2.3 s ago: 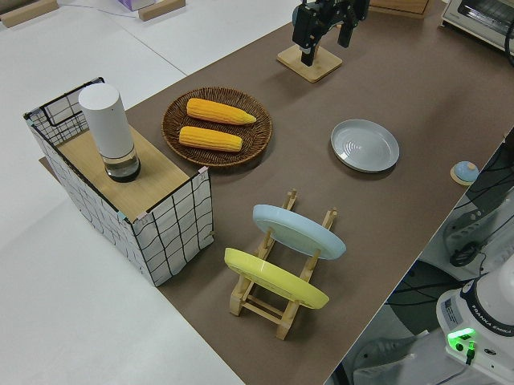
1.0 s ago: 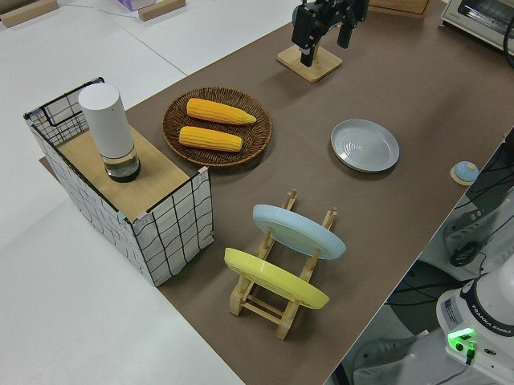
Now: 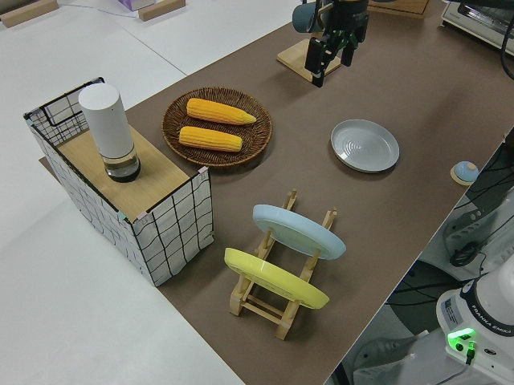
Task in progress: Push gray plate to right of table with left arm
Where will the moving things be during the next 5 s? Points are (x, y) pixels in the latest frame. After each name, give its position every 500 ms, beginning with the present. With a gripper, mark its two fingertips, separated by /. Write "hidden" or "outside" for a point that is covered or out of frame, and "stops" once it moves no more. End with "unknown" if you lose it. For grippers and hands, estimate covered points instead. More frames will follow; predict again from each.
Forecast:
gray plate: (365, 146) (365, 146) (365, 146) (365, 146) (365, 146) (365, 146) (366, 145) (369, 143) (372, 140) (385, 127) (398, 114)
black robot gripper: (318, 85)/(345, 64) (324, 111)/(349, 91) (329, 137)/(353, 117) (334, 156)/(356, 138) (338, 161)/(355, 146) (342, 166)/(354, 155) (345, 167)/(354, 160) (350, 163)/(356, 158) (354, 160)/(357, 156) (370, 146)/(373, 142) (386, 132)/(388, 128)

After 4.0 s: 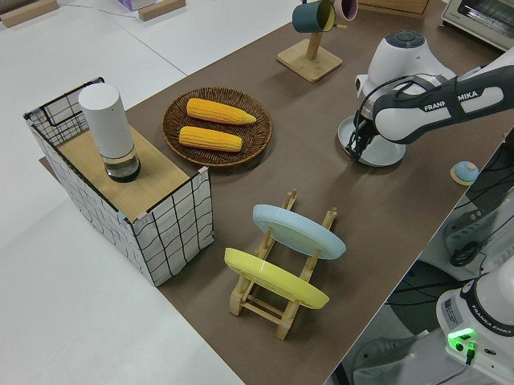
gray plate: (372, 140) (385, 127) (398, 114) (410, 102) (419, 92) (427, 82) (429, 80) stops
black robot gripper: (354, 160)/(357, 156) (370, 146)/(373, 142) (386, 132)/(388, 128) (400, 119)/(403, 115) (410, 110)/(412, 106) (420, 101)/(422, 97) (422, 100)/(428, 92) (422, 102)/(432, 88) (422, 97)/(432, 81) (420, 89)/(430, 73) (416, 84)/(427, 68)

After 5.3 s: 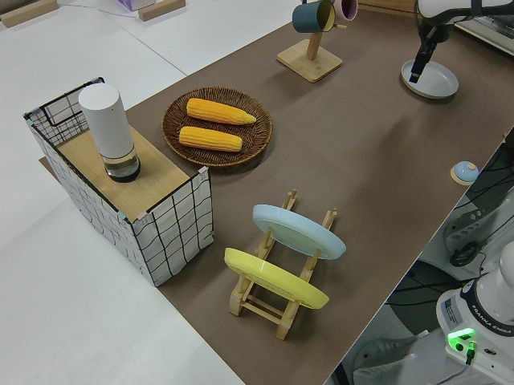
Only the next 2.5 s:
black robot gripper: (413, 82)/(424, 66) (386, 83)/(403, 64) (360, 84)/(383, 62) (340, 80)/(368, 60) (330, 76)/(361, 56) (326, 74)/(357, 54)

